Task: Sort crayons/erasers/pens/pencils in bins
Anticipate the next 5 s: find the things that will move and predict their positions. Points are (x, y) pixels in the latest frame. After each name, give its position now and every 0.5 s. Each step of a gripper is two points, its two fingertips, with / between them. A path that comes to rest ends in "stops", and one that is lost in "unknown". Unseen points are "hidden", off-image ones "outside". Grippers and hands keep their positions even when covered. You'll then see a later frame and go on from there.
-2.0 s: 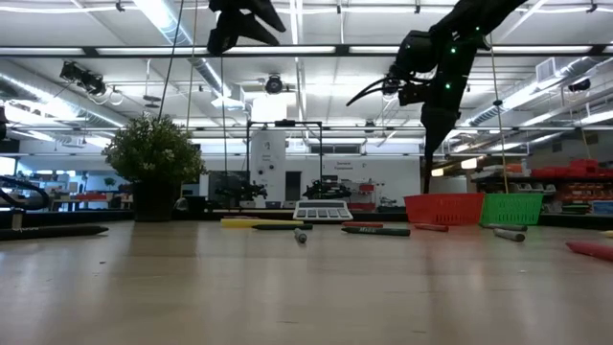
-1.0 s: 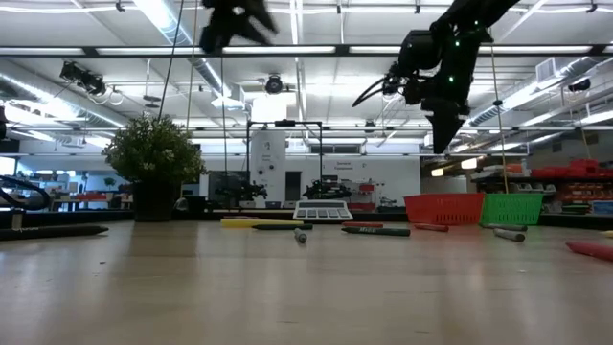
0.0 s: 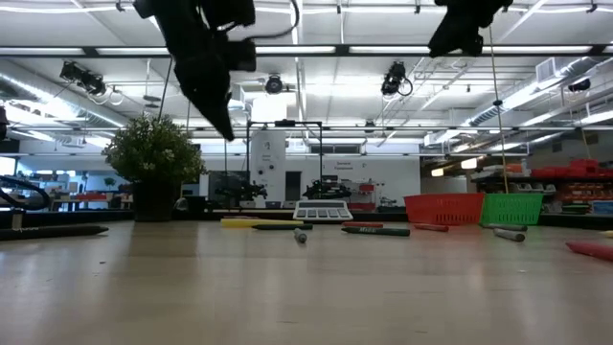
dark green crayon: (283, 227) (283, 227) (283, 227) (283, 227) (283, 227) (283, 227) (287, 218) (300, 178) (306, 150) (306, 128) (304, 99)
robot's left gripper: (232, 140)/(232, 139) (263, 163)/(267, 158) (268, 190)/(273, 185) (269, 215)/(277, 212) (272, 230)/(280, 229) (275, 231)/(277, 231) (281, 225)/(282, 224) (305, 171)/(306, 170) (308, 153)/(309, 152) (308, 123)/(308, 122) (302, 72)/(303, 71)
robot's right gripper: (429, 47)/(430, 54) (433, 35)/(432, 44) (430, 43)/(432, 51) (430, 45)/(432, 53) (431, 45)/(432, 53) (431, 46)/(433, 53) (430, 45)/(431, 53) (445, 53)/(447, 61) (528, 52)/(529, 64) (489, 119)/(497, 123) (485, 179)/(495, 180)

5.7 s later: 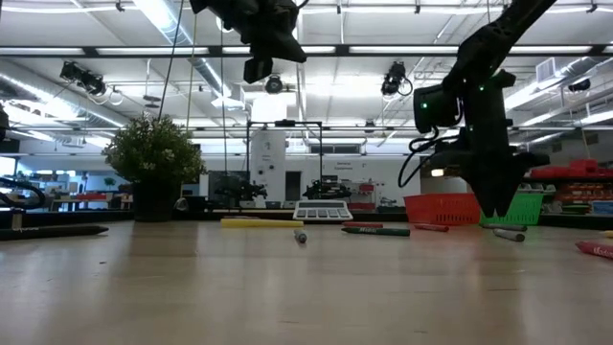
gray crayon: (504, 227) (504, 227) (504, 227) (504, 227) (502, 227) (484, 227) (477, 227) (478, 227) (479, 210) (480, 188) (481, 166)
robot's right gripper: (490, 217)/(501, 217) (493, 229)/(503, 228) (496, 230)/(501, 229) (500, 233)/(506, 232) (498, 226)/(504, 226) (481, 212)/(488, 212) (472, 229)/(482, 230) (478, 232)/(481, 232) (471, 221)/(475, 221) (459, 179)/(462, 179) (473, 162)/(476, 162)

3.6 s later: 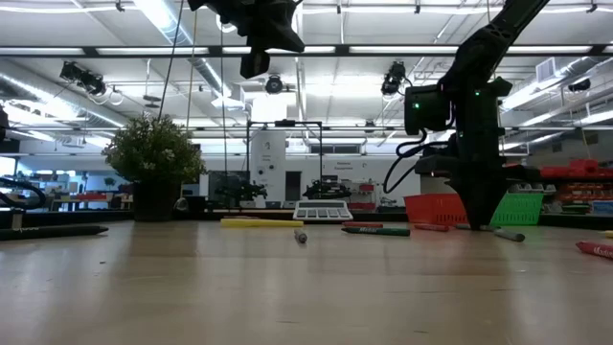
gray crayon: (478, 227) (479, 205) (480, 184) (481, 162) (480, 169) (475, 168) hidden hidden hidden hidden hidden
robot's left gripper: (302, 50)/(303, 49) (302, 50)/(303, 48) (302, 51)/(303, 48) (302, 51)/(303, 48) (303, 49)/(304, 48) (305, 48)/(305, 47) (303, 48)/(303, 47) (300, 46)/(300, 45) (293, 47)/(293, 46) (293, 42)/(293, 41) (301, 42)/(302, 40)
robot's right gripper: (478, 232)/(481, 232) (470, 216)/(473, 216) (458, 167)/(460, 167) (479, 164)/(482, 163) (476, 168)/(479, 168) (474, 167)/(478, 167) (486, 187)/(489, 186) (489, 205)/(493, 205) (483, 211)/(487, 211) (475, 204)/(491, 202) (450, 157)/(465, 162)

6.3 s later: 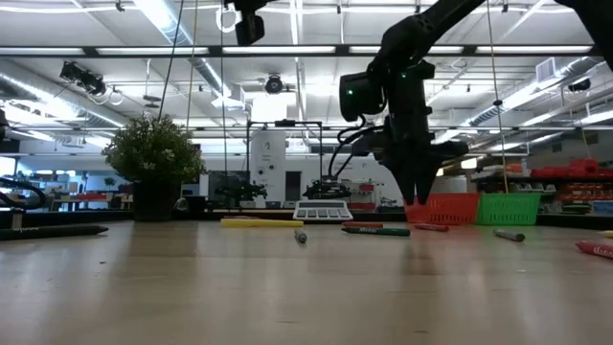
red crayon: (431, 227) (431, 227) (430, 227) (429, 227) (428, 220) (422, 203) (416, 186) (434, 182) (459, 181) (473, 181) hidden
robot's right gripper: (411, 203)/(422, 203) (419, 218)/(431, 218) (417, 227)/(427, 227) (421, 228)/(425, 228) (424, 225)/(429, 225) (417, 214)/(421, 214) (407, 186)/(411, 186) (428, 167)/(431, 166) (466, 170)/(470, 170) (473, 188)/(477, 188) (475, 205)/(479, 205)

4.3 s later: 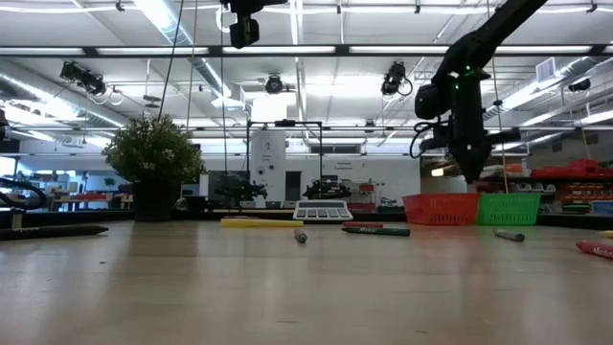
robot's left gripper: (285, 1)/outside (285, 1)/outside (285, 0)/outside (285, 0)/outside (286, 1)/(286, 0) (275, 11)/(275, 10) (272, 9)/(272, 8) (272, 8)/(272, 6) stops
robot's right gripper: (471, 184)/(474, 183) (474, 196)/(477, 196) (472, 208)/(476, 208) (472, 207)/(481, 206) (453, 170)/(463, 170) (379, 159)/(388, 162) (358, 188)/(366, 190) (359, 215)/(365, 215) (353, 223)/(360, 224) (358, 226)/(364, 227) (364, 227)/(366, 227)

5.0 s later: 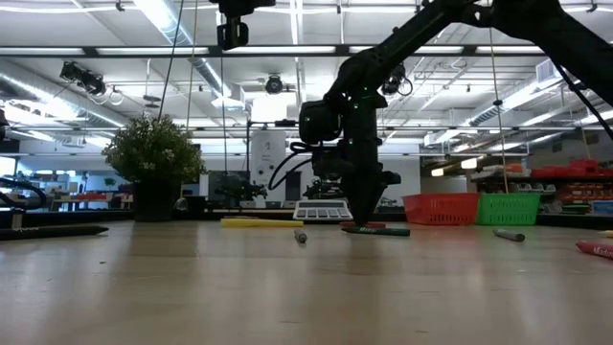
red crayon: (363, 224) (371, 214) (396, 184) (425, 167) (456, 174) (477, 186) (481, 190) hidden hidden hidden hidden
robot's right gripper: (364, 227)/(366, 227) (370, 213)/(372, 214) (385, 173)/(388, 173) (431, 166)/(434, 166) (461, 179)/(464, 178) (480, 186)/(483, 186) (479, 199)/(483, 198) (474, 200)/(478, 200) (479, 210)/(483, 210) (480, 211)/(485, 210) (478, 202)/(487, 201)

